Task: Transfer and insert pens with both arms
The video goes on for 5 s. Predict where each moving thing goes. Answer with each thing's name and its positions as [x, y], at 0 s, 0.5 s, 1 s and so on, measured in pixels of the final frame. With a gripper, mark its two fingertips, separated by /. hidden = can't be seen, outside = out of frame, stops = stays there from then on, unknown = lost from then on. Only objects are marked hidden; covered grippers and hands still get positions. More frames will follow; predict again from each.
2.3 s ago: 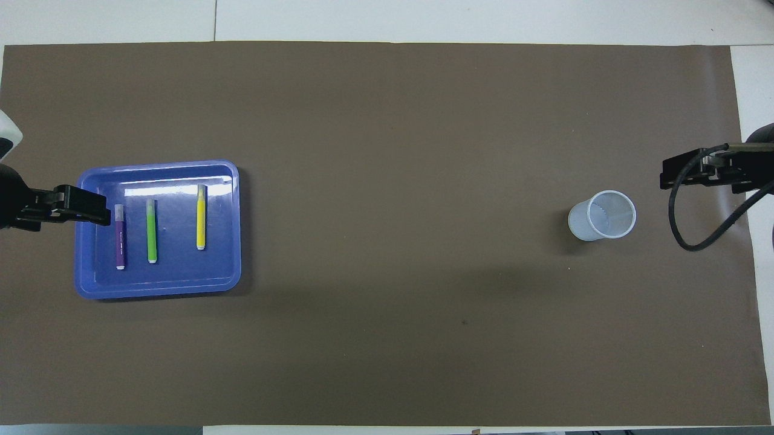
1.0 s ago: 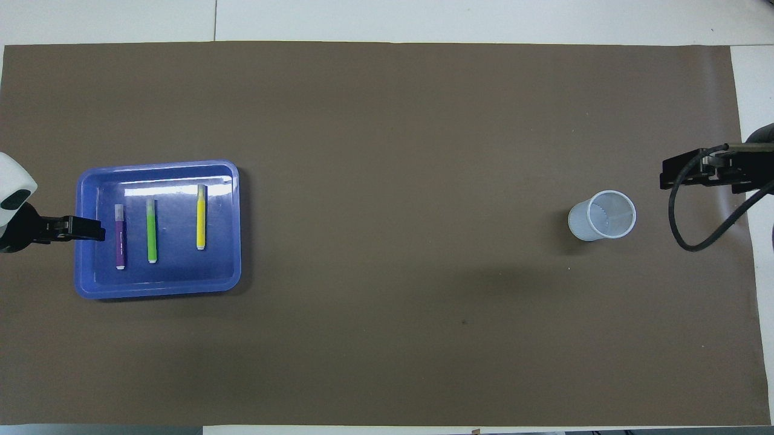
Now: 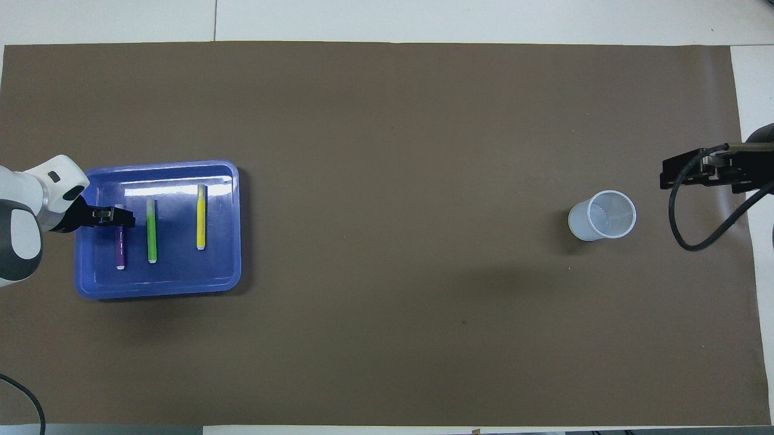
purple pen: [120, 237] [120, 237] [117, 236] [113, 235] [105, 227] [136, 211] [167, 196] [228, 183] [307, 188] [363, 208] [368, 210]
robot's left gripper: [130, 221]/[91, 221] [129, 219]/[101, 219] [123, 217]/[109, 217] [119, 215]/[111, 215] [102, 209]/[94, 209] [102, 204]/[94, 207] [146, 181]/[140, 189] [214, 168]/[212, 179] [299, 184]/[299, 195] [353, 208]/[354, 219] [357, 211]/[359, 221]
robot's right gripper: [734, 186]/[667, 182] [734, 186]/[667, 182] [734, 186]/[667, 182] [734, 186]/[667, 182] [735, 186]/[668, 182] [733, 186]/[666, 182] [721, 185]/[656, 179] [659, 190]/[599, 177] [555, 207]/[502, 177] [476, 213]/[422, 182] [440, 222]/[384, 197]

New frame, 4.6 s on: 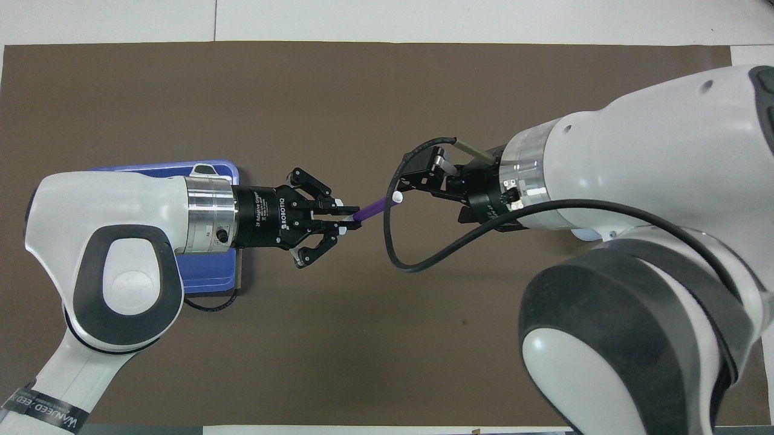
purple pen: [369, 210] [368, 210] [369, 210] [369, 210] [369, 209] [379, 206] [438, 198] [529, 198] [615, 201] [621, 203] [626, 206]
robot's left gripper: [356, 210]/[357, 221] [356, 210]/[358, 221] [359, 210]/[361, 221] [359, 208]/[361, 219] [358, 208]/[361, 218] [358, 206]/[361, 217] [344, 184]/[356, 234] [339, 179]/[353, 238] [326, 178]/[339, 236] [263, 212]/[256, 268] [208, 233]/[177, 278]
robot's right gripper: [466, 213]/[412, 184] [438, 224]/[382, 199] [431, 211]/[375, 187] [426, 207]/[375, 188] [397, 200]/[386, 197] [398, 199]/[387, 195] [453, 189]/[443, 186] [544, 190]/[533, 189] [638, 192]/[628, 193] [653, 195]/[643, 197] [642, 199]/[633, 200]

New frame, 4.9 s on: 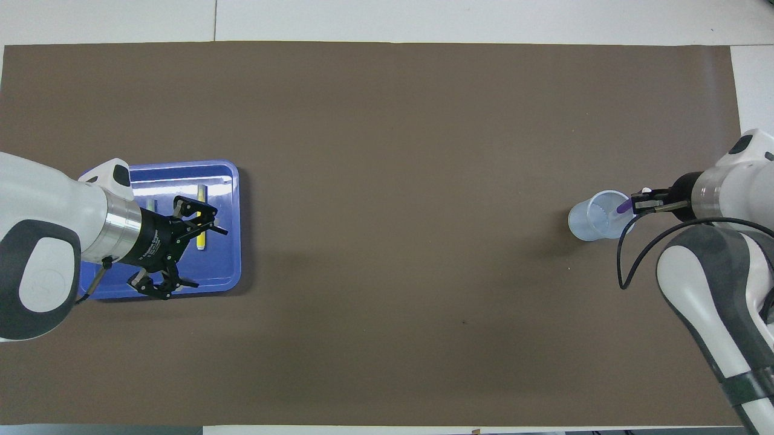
purple pen: [626, 205] [623, 209] [616, 209] [609, 208] [602, 217] stops
green pen: [151, 231] [151, 231] [151, 231] [151, 231] [151, 231] [151, 231] [145, 230] [143, 224] [179, 208] [251, 211] [315, 229]
robot's left gripper: [219, 232]/[193, 279] [170, 231]/[128, 259] [165, 215]/[122, 226] [167, 216]/[127, 221] [163, 221]/[130, 222] [153, 221]/[144, 222] [151, 221]/[144, 221] [144, 216]/[136, 218] [174, 194]/[169, 201] [254, 202]/[251, 212] [315, 225]/[312, 236]
robot's right gripper: [645, 199]/[635, 200] [636, 204]/[627, 205] [639, 206]/[631, 207] [654, 204]/[620, 208] [673, 195]/[624, 199] [695, 187]/[639, 187] [673, 178]/[614, 177] [659, 174]/[599, 174] [667, 174]/[604, 174] [678, 177]/[614, 176] [678, 177]/[614, 176]

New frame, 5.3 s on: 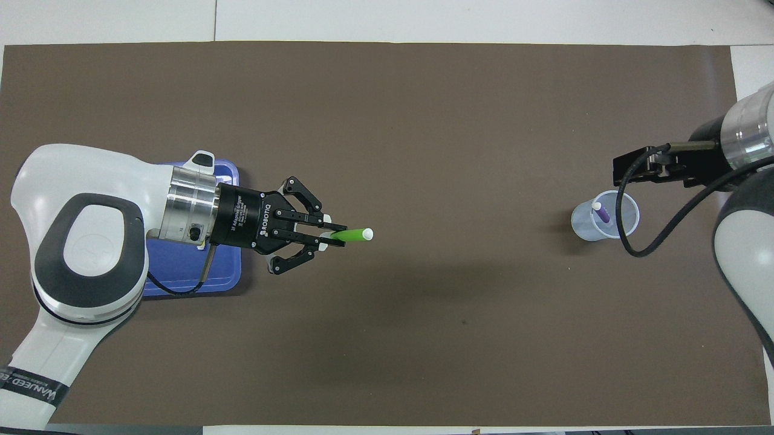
green pen: [346, 236] [360, 232] [359, 231] [358, 228] [357, 226] [357, 225] [357, 224] [361, 222] [422, 204] [527, 186] [617, 193]
robot's left gripper: [342, 230]/[341, 240] [357, 227]/[356, 238] [356, 226]/[355, 237] [354, 224]/[354, 234] [353, 220]/[353, 231] [353, 219]/[353, 229] [352, 217]/[352, 228] [351, 215]/[352, 230] [342, 192]/[343, 252] [338, 191]/[339, 251] [305, 210]/[291, 263]
robot's right gripper: [684, 180]/[620, 179] [678, 183]/[613, 183] [567, 198]/[507, 189] [473, 204]/[413, 190] [428, 211]/[369, 198] [406, 216]/[350, 206] [378, 214]/[366, 212] [377, 214]/[366, 212] [432, 194]/[421, 192] [543, 172]/[532, 171] [646, 182]/[635, 184]

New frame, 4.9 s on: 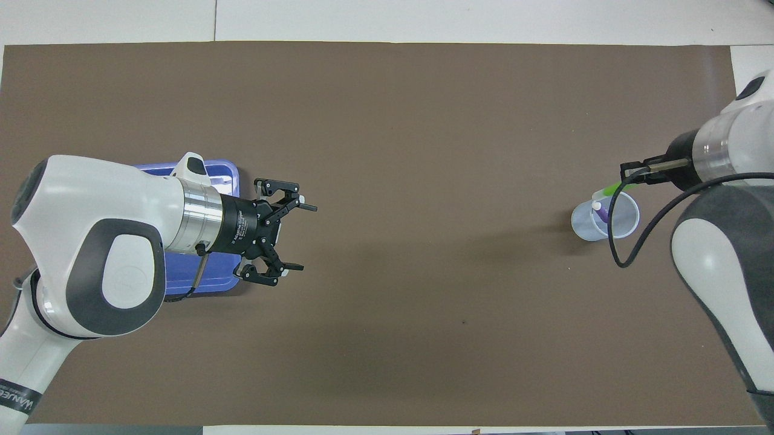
green pen: [614, 188] [630, 214] [618, 220] [610, 224] stops
yellow pen: hidden hidden hidden [201, 217] [201, 217] [201, 217] [198, 217] [196, 217] [187, 213] [181, 207] [191, 200]
robot's left gripper: [312, 209]/[300, 263] [276, 208]/[257, 257] [216, 198]/[187, 237] [193, 207]/[153, 229] [202, 211]/[161, 223] [211, 213]/[179, 219] [205, 215]/[189, 218] [201, 215]/[193, 217] [193, 210]/[185, 212] [184, 206]/[177, 208] [190, 193]/[184, 199]
robot's right gripper: [634, 176]/[623, 177] [654, 201]/[643, 203] [637, 214]/[627, 215] [624, 216]/[615, 217] [635, 212]/[607, 216] [675, 193]/[623, 200] [730, 176]/[667, 178] [751, 180]/[685, 178] [749, 193]/[681, 188] stops

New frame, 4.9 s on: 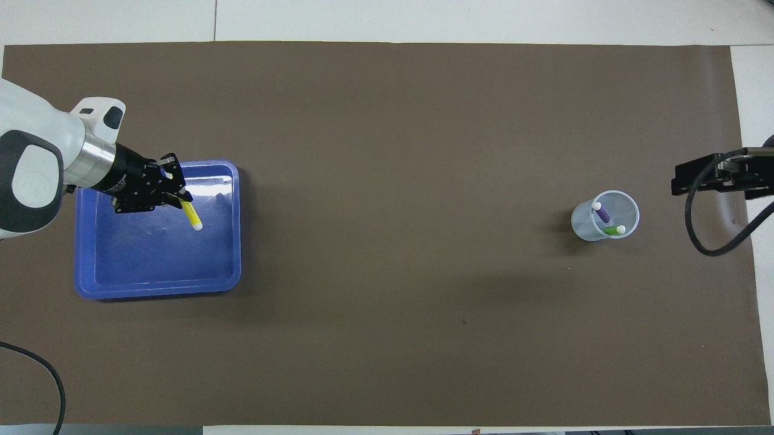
yellow pen: [185, 203] [218, 186] [273, 190] [338, 213] hidden hidden [339, 210] [343, 210] [399, 202] [518, 194] [613, 197]
robot's left gripper: [188, 196]/[181, 201] [219, 178]/[216, 188] [275, 184]/[273, 195] [341, 205]/[341, 217] [348, 201]/[349, 212] [352, 199]/[353, 210] [351, 198]/[352, 210] [348, 197]/[349, 208] [335, 172]/[343, 227] [316, 178]/[320, 238] [277, 182]/[270, 239]
robot's right gripper: [747, 192]/[678, 188] [736, 190]/[669, 187] [600, 181]/[546, 166] [465, 187]/[411, 165] [414, 204]/[356, 193] [402, 204]/[344, 197] [375, 196]/[349, 193] [368, 196]/[357, 195] [404, 192]/[393, 191] [535, 179]/[524, 181] [643, 178]/[632, 181]

